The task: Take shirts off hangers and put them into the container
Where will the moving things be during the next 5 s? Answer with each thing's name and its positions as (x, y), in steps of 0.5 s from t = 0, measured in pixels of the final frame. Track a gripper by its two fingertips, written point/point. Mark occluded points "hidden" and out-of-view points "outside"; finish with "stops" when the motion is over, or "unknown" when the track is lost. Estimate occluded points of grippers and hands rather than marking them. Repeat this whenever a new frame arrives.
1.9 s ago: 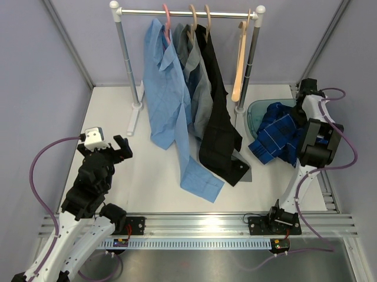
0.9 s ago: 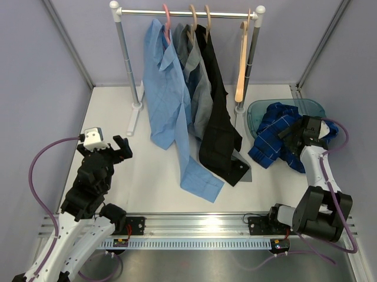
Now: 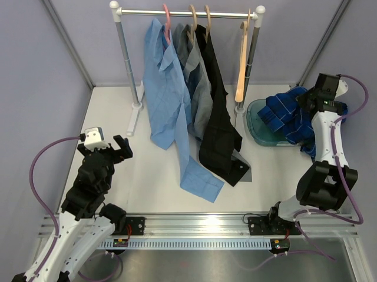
dark blue plaid shirt: (297, 118) (292, 122) (291, 122) (291, 122) (292, 122) (292, 122) (292, 122) (290, 122) (286, 120) stops
robot's right gripper: (300, 101)/(300, 101) (283, 120)/(283, 120) (284, 113)/(289, 120) (310, 123)/(318, 140) (315, 145)/(315, 164) (311, 149)/(308, 165) (310, 157)/(310, 158) (317, 139)/(317, 139) (313, 99)/(313, 99) (293, 124)/(293, 124) (300, 111)/(304, 116)

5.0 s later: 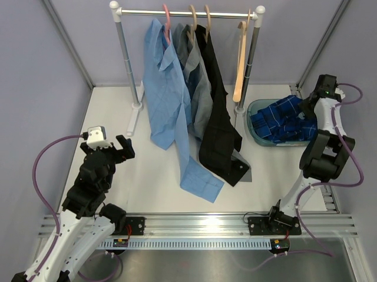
robot's left gripper: (107, 143)/(129, 139) (107, 143)/(129, 139) (106, 143)/(129, 139) (106, 143)/(129, 139) (106, 143)/(129, 139) (106, 143)/(129, 139) (106, 143)/(129, 139) (106, 143)/(129, 139) (107, 143)/(129, 139) (86, 138)/(112, 134) (72, 149)/(99, 145)
robot's right gripper: (300, 110)/(304, 116) (283, 129)/(289, 137) (280, 128)/(283, 131) (279, 128)/(282, 133) (296, 89)/(301, 95) (292, 82)/(297, 88) (286, 106)/(290, 111) (281, 114)/(285, 120) (297, 90)/(307, 101) (326, 93)/(350, 108) (303, 121)/(329, 129)

